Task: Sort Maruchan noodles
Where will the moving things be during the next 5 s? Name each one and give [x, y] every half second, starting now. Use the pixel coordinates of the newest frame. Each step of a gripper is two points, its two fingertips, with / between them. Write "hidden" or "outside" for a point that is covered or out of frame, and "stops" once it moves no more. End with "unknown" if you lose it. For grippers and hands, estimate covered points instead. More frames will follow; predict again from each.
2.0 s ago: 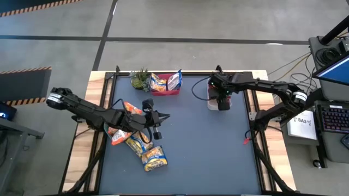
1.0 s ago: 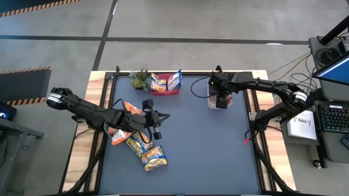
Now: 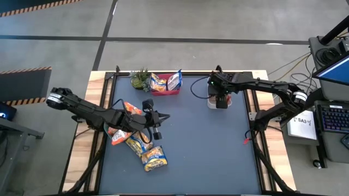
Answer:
blue and yellow noodle packet: [154, 158] [154, 158] [154, 158] [154, 158] [156, 155] [162, 148] [168, 140] stops
robot's left gripper: [169, 116]/[169, 116] [169, 116]/[169, 116] [169, 117]/[169, 117] [162, 135]/[162, 135] [156, 154]/[156, 154] [158, 159]/[158, 159] [163, 149]/[163, 149] [161, 146]/[161, 146] stops
robot's right gripper: [216, 97]/[216, 92] [215, 97]/[216, 90] [210, 96]/[212, 87] [195, 110]/[195, 103] [189, 123]/[188, 117] [190, 125]/[189, 118] [191, 127]/[190, 122] [183, 131]/[184, 127] [178, 136]/[182, 130] [173, 140]/[177, 133] [172, 140]/[175, 136]

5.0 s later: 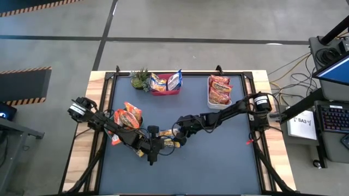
blue and yellow noodle packet: [168, 139] [168, 138] [168, 132] [174, 108] [174, 97] [174, 86] [173, 81] stops
robot's left gripper: [162, 144]/[162, 144] [160, 142]/[160, 142] [158, 132]/[158, 132] [153, 114]/[153, 114] [151, 113]/[151, 113] [151, 113]/[151, 113] [151, 113]/[151, 113] [151, 113]/[151, 113] [151, 113]/[151, 113] [150, 108]/[150, 108] [149, 96]/[149, 96]
robot's right gripper: [172, 140]/[175, 136] [172, 139]/[173, 136] [171, 133]/[172, 130] [176, 111]/[178, 108] [175, 82]/[177, 81] [174, 78]/[177, 78] [172, 78]/[177, 76] [174, 70]/[178, 67] [167, 82]/[167, 81] [170, 97]/[170, 97] [183, 110]/[183, 109]

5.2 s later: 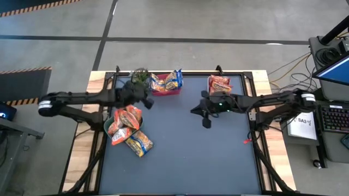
robot's left gripper: [149, 91]/[149, 91] [148, 83]/[148, 83] [148, 83]/[148, 83] [149, 84]/[149, 84] [154, 84]/[154, 84] [160, 81]/[160, 81] [164, 84]/[164, 84] [164, 93]/[164, 93] [161, 94]/[161, 94] [160, 93]/[160, 93] [156, 86]/[156, 86]
robot's right gripper: [190, 112]/[190, 111] [201, 108]/[201, 107] [202, 109]/[202, 108] [202, 109]/[202, 108] [202, 109]/[202, 108] [202, 109]/[202, 108] [201, 97]/[201, 96] [183, 81]/[184, 81] [174, 77]/[174, 76] [171, 77]/[171, 77] [175, 76]/[175, 76]

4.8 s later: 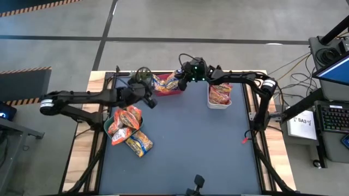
robot's left gripper: [154, 87]/[154, 87] [156, 84]/[156, 84] [150, 81]/[154, 82] [151, 81]/[157, 83] [154, 82]/[158, 84] [160, 80]/[161, 81] [164, 80]/[165, 80] [167, 80]/[168, 81] [166, 107]/[166, 109] [155, 136]/[155, 137] [146, 148]/[146, 149]
robot's right gripper: [174, 76]/[174, 76] [175, 77]/[175, 77] [176, 78]/[176, 78] [176, 78]/[176, 78] [176, 78]/[176, 78] [176, 79]/[176, 79] [173, 80]/[173, 80] [172, 82]/[172, 81] [168, 100]/[168, 99] [171, 128]/[171, 127] [173, 132]/[173, 132]

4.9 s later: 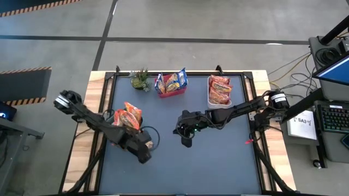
blue and yellow noodle packet: [139, 143] [140, 143] [143, 143] [149, 143] [154, 142] [155, 142] [155, 141] [154, 141] [154, 142] [156, 141] [157, 139]
robot's left gripper: [147, 148]/[148, 149] [145, 145]/[146, 147] [158, 144]/[159, 145] [147, 149]/[147, 150] [160, 140]/[160, 141] [154, 144]/[154, 146] [146, 146]/[146, 148] [145, 146]/[145, 147] [146, 146]/[146, 147] [149, 147]/[149, 148] [150, 146]/[150, 147]
robot's right gripper: [173, 132]/[173, 132] [173, 133]/[173, 132] [173, 133]/[173, 132] [175, 133]/[175, 133] [174, 134]/[175, 133] [175, 132]/[175, 131] [171, 139]/[173, 133] [165, 141]/[168, 134] [161, 141]/[163, 135] [160, 143]/[163, 137] [162, 139]/[165, 133]

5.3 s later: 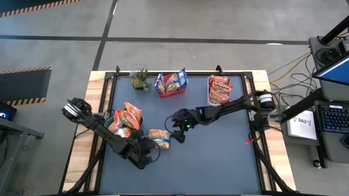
blue and yellow noodle packet: [158, 139] [162, 137] [164, 136] stops
robot's left gripper: [152, 144]/[153, 146] [162, 143]/[162, 144] [163, 143]/[163, 144] [164, 135]/[165, 137] [168, 136]/[169, 138] [168, 141]/[169, 142] [173, 140]/[173, 141] [161, 142]/[161, 144] [161, 139]/[161, 140] [167, 137]/[167, 138] [162, 136]/[162, 138]
robot's right gripper: [169, 137]/[172, 128] [178, 135]/[180, 126] [179, 136]/[182, 127] [179, 136]/[181, 127] [181, 139]/[183, 130] [191, 152]/[193, 143] [190, 153]/[194, 145] [184, 148]/[189, 140] [181, 149]/[185, 141] [180, 144]/[185, 137] [179, 135]/[183, 127]

